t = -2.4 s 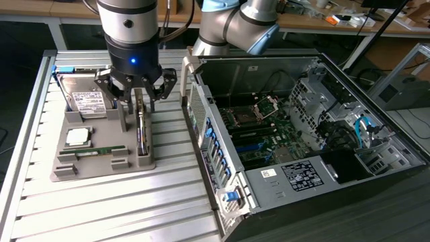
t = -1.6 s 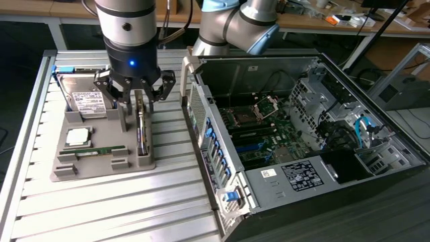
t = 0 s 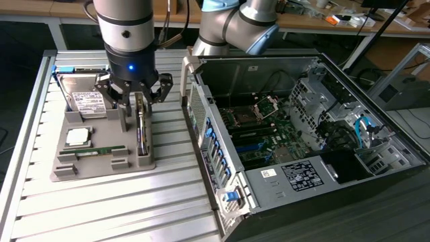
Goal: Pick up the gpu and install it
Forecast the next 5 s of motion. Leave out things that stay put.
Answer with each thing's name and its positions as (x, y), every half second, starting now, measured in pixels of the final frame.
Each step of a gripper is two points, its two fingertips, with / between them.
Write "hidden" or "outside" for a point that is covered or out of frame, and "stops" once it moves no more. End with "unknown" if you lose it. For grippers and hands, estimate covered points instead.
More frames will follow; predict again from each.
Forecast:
gripper: (149, 111)/(130, 112) (148, 114)/(129, 115) (147, 114)/(130, 115) (147, 116)/(130, 117) (147, 118)/(130, 119) (147, 119)/(130, 120) (147, 119)/(130, 120) (146, 119)/(131, 120) (142, 120)/(134, 120) stops

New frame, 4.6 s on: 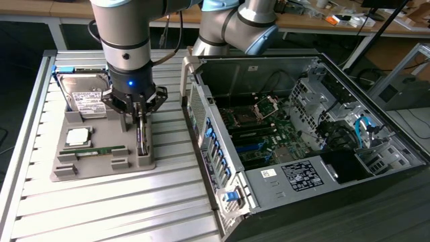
graphics card: (141, 128) (141, 127) (141, 127) (141, 126) (140, 125) (140, 123) (139, 121) (139, 119) (139, 117) (139, 115) (140, 113)
gripper: (142, 120)/(135, 120) (142, 120)/(135, 120) (142, 119)/(135, 120) (142, 117)/(134, 118) (142, 116)/(134, 116) (142, 113)/(134, 114) (141, 111)/(134, 112) (141, 109)/(134, 109) (142, 108)/(134, 108) (143, 108)/(135, 108) (144, 104)/(136, 104)

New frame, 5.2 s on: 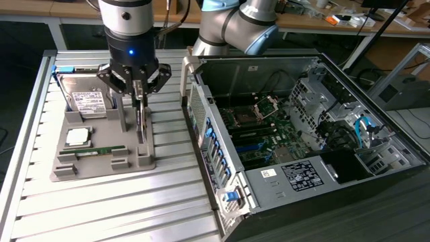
graphics card: (140, 112) (139, 107) (139, 101) (138, 94) (138, 89) (138, 84) (138, 78) (137, 73) (138, 72) (140, 72) (143, 73)
gripper: (144, 103)/(136, 103) (144, 98)/(135, 98) (143, 92)/(135, 92) (143, 86)/(134, 86) (143, 79)/(133, 79) (142, 72)/(133, 73) (142, 66)/(132, 66) (141, 60)/(132, 60) (142, 58)/(132, 58) (144, 61)/(133, 61) (149, 63)/(139, 63)

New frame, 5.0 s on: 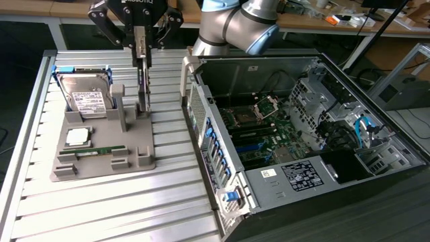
graphics card: (143, 73) (151, 74) (159, 74) (163, 73) (168, 72) (172, 72) (174, 72) (177, 73) (178, 73) (179, 73) (182, 73)
gripper: (149, 63)/(139, 63) (156, 64)/(146, 64) (162, 64)/(152, 64) (167, 63)/(157, 62) (170, 62)/(161, 61) (175, 62)/(165, 62) (178, 62)/(168, 62) (181, 62)/(172, 62) (181, 62)/(172, 62) (182, 62)/(172, 62) (185, 63)/(175, 62)

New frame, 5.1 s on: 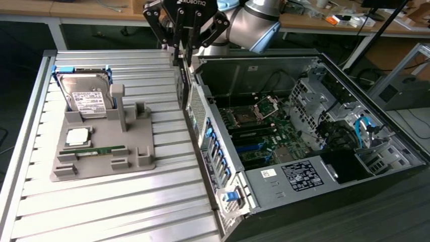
graphics card: (183, 73) (186, 73) (190, 73) (194, 73) (198, 73) (202, 73) (206, 73) (209, 73) (212, 73) (215, 73) (218, 74)
gripper: (186, 63)/(176, 62) (189, 63)/(180, 62) (193, 63)/(184, 62) (197, 63)/(188, 62) (201, 63)/(192, 62) (204, 63)/(195, 63) (208, 63)/(200, 63) (212, 63)/(203, 63) (214, 63)/(206, 63) (217, 63)/(208, 63) (219, 63)/(211, 63)

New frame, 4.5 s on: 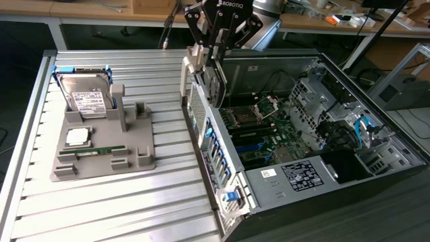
graphics card: (215, 73) (218, 74) (220, 74) (222, 74) (225, 74) (227, 74) (230, 75) (232, 75) (235, 75) (238, 75) (239, 75)
gripper: (217, 63)/(208, 63) (219, 63)/(211, 63) (222, 63)/(214, 63) (225, 64)/(216, 63) (227, 64)/(219, 63) (229, 64)/(221, 63) (232, 64)/(224, 63) (234, 64)/(226, 63) (236, 64)/(228, 63) (239, 64)/(231, 63) (241, 64)/(233, 63)

